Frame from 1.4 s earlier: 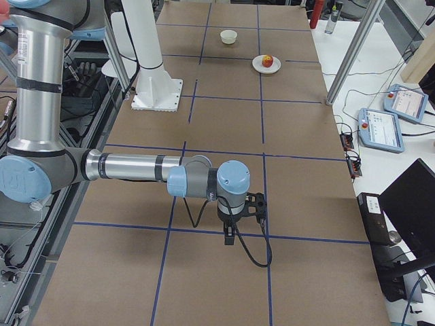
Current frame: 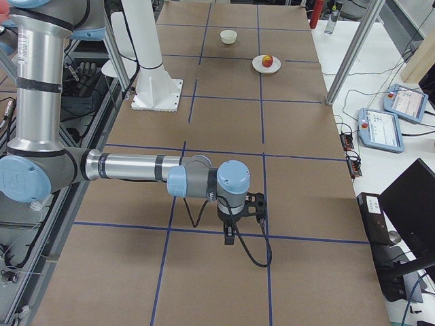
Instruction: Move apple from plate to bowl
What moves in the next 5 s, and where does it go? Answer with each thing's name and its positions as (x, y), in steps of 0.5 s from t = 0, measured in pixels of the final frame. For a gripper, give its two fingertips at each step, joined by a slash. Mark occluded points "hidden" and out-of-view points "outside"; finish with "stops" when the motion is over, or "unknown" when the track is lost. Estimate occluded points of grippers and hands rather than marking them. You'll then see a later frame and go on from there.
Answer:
red-yellow apple: (267, 61) (267, 61) (267, 61) (267, 61) (267, 61) (268, 61) (270, 57) (268, 48) (256, 37) (244, 26) (235, 23)
right gripper: outside (268, 36)/(268, 31) (268, 43)/(267, 38) (267, 53)/(267, 48) (267, 63)/(266, 58) (268, 65)/(267, 60) (271, 60)/(271, 56) (269, 50)/(268, 46) (256, 39)/(256, 36) (243, 28)/(243, 25) (233, 25)/(233, 22)

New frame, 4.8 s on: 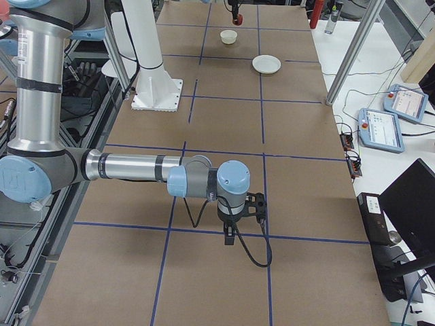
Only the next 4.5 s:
red-yellow apple: (237, 20) (232, 28) (229, 33) stops
right gripper: (235, 22)/(235, 18) (231, 30)/(231, 26) (228, 36)/(228, 31) (228, 36)/(228, 32) (228, 37)/(228, 32) outside outside outside outside outside

